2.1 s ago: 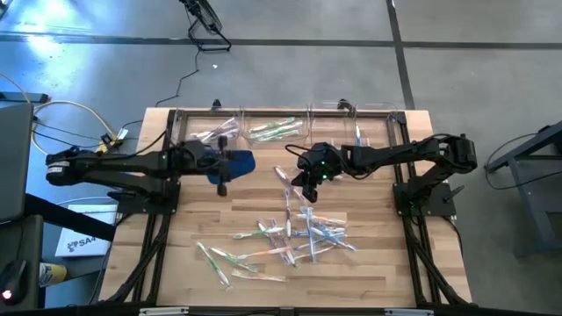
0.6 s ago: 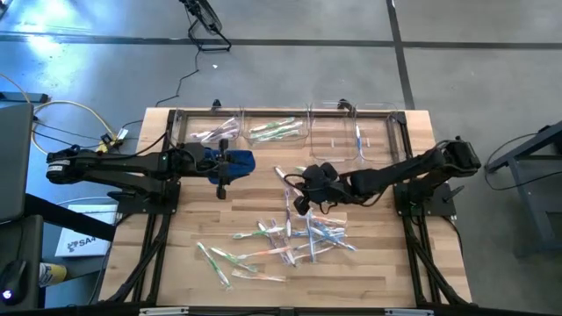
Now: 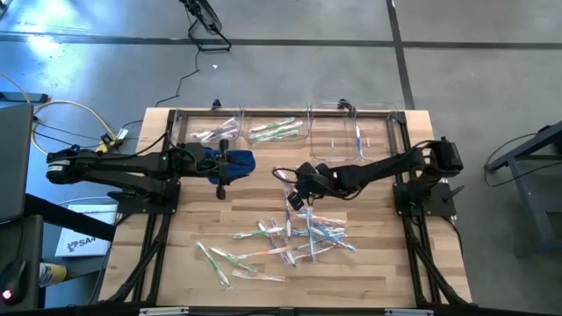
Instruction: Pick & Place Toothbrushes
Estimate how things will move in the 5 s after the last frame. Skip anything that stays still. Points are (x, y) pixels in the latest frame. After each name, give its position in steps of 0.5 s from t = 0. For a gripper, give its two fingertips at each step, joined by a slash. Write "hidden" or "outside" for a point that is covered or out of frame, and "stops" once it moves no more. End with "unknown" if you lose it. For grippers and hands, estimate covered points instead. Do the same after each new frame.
purple wrapped toothbrush: (291, 185) (291, 185) (291, 185) (292, 186) (292, 186) (289, 181) (286, 176) (280, 163) (280, 141) (281, 131) (281, 131)
robot's left gripper: (250, 167)/(250, 175) (250, 167)/(249, 176) (250, 167)/(249, 176) (250, 167)/(249, 175) (250, 167)/(249, 175) (250, 167)/(249, 175) (252, 159)/(252, 167) (248, 141)/(249, 149) (251, 125)/(251, 132) (265, 124)/(264, 130) (269, 121)/(268, 127)
robot's right gripper: (295, 187)/(295, 187) (298, 191)/(299, 190) (296, 196)/(301, 191) (302, 199)/(306, 195) (304, 199)/(307, 195) (305, 198)/(306, 196) (303, 196)/(305, 195) (297, 180)/(298, 178) (295, 162)/(296, 161) (295, 150)/(296, 148) (295, 150)/(296, 148)

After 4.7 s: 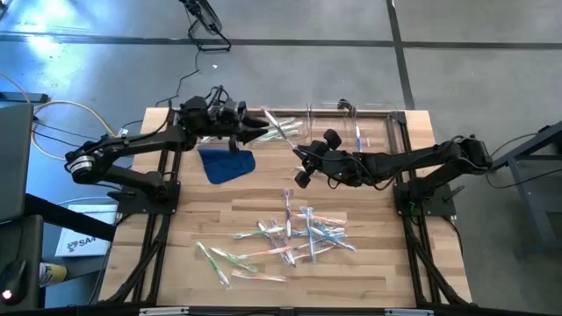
purple wrapped toothbrush: (281, 131) (281, 131) (281, 131) (281, 131) (284, 133) (286, 132) (286, 134) (282, 128) (263, 112) (246, 114) (230, 120)
robot's left gripper: (268, 123)/(268, 130) (270, 121)/(270, 128) (272, 118)/(272, 125) (275, 120)/(275, 126) (283, 122)/(282, 129) (285, 123)/(285, 128) (285, 125)/(285, 128) (282, 119)/(282, 122) (265, 108)/(265, 110) (238, 103)/(239, 105) (208, 108)/(209, 110)
robot's right gripper: (295, 150)/(296, 148) (295, 150)/(296, 148) (295, 150)/(296, 148) (295, 150)/(296, 148) (295, 150)/(296, 148) (295, 149)/(296, 148) (295, 150)/(296, 148) (296, 159)/(304, 147) (320, 165)/(327, 153) (319, 178)/(320, 175) (311, 185)/(311, 185)

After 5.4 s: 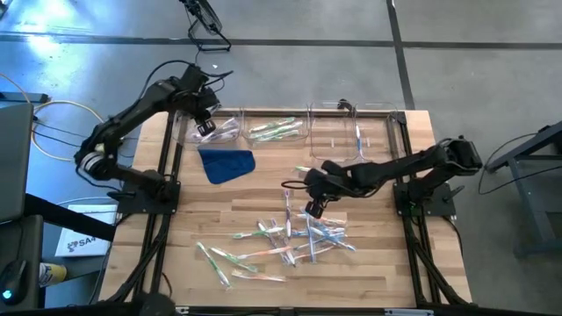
robot's left gripper: (209, 116)/(210, 118) (217, 121)/(217, 123) (215, 119)/(219, 127) (217, 119)/(221, 128) (251, 109)/(253, 120) (271, 109)/(272, 122) (249, 120)/(252, 133) (236, 144)/(238, 158) (236, 153)/(237, 166) (236, 158)/(236, 171) (236, 167)/(234, 180)
robot's right gripper: (307, 191)/(307, 191) (305, 191)/(305, 191) (305, 191)/(305, 191) (305, 191)/(305, 191) (305, 192)/(305, 192) (305, 191)/(305, 191) (305, 190)/(305, 190) (304, 188)/(304, 188) (304, 188)/(304, 188) (297, 188)/(297, 188) (294, 203)/(294, 203)

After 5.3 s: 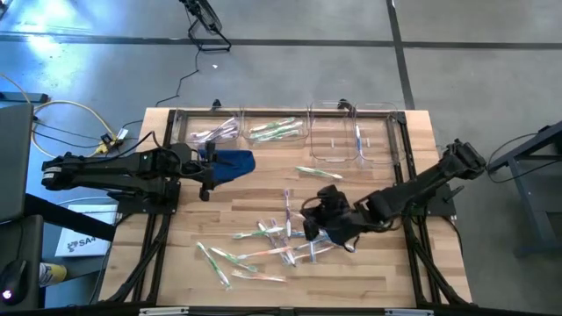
robot's right gripper: (302, 210)/(302, 210) (316, 236)/(316, 236) (315, 236)/(315, 236) (311, 234)/(316, 231) (310, 235)/(317, 231) (311, 238)/(318, 234) (302, 238)/(309, 235) (300, 239)/(308, 235) (306, 234)/(314, 231) stops

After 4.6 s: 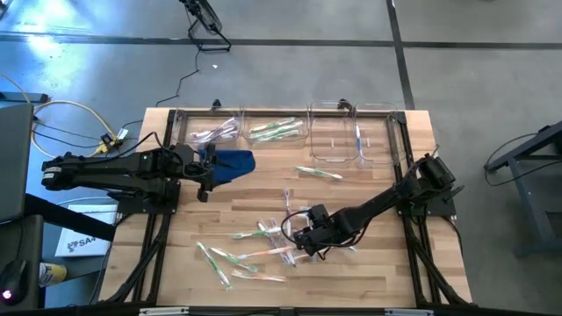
blue wrapped toothbrush: (311, 234) (310, 235) (311, 234) (312, 223) (315, 195) (321, 158) (338, 144) (355, 130) (368, 120) (367, 126) (366, 133)
robot's right gripper: (307, 235)/(314, 232) (305, 238)/(313, 235) (309, 239)/(310, 239) (307, 226)/(308, 225) (312, 195)/(312, 194) (317, 158)/(317, 158) (337, 129)/(338, 129) (360, 116)/(361, 116) (365, 115)/(365, 115) (371, 120)/(372, 120) (369, 127)/(373, 126)

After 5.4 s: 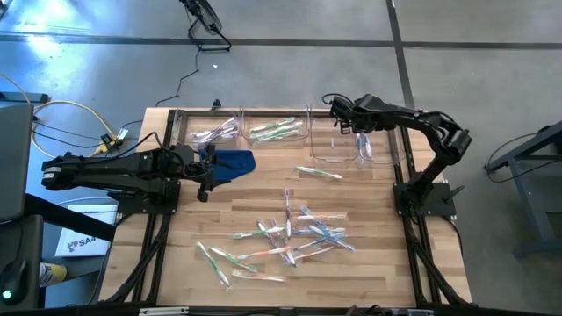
robot's right gripper: (367, 126)/(376, 125) (365, 119)/(372, 118) (361, 116)/(362, 115) (346, 118)/(346, 118) (331, 144)/(331, 144) (329, 160)/(329, 160) (321, 177)/(321, 177) (287, 212)/(287, 212) (275, 227)/(276, 223) (280, 252)/(280, 242) (280, 252)/(280, 243)

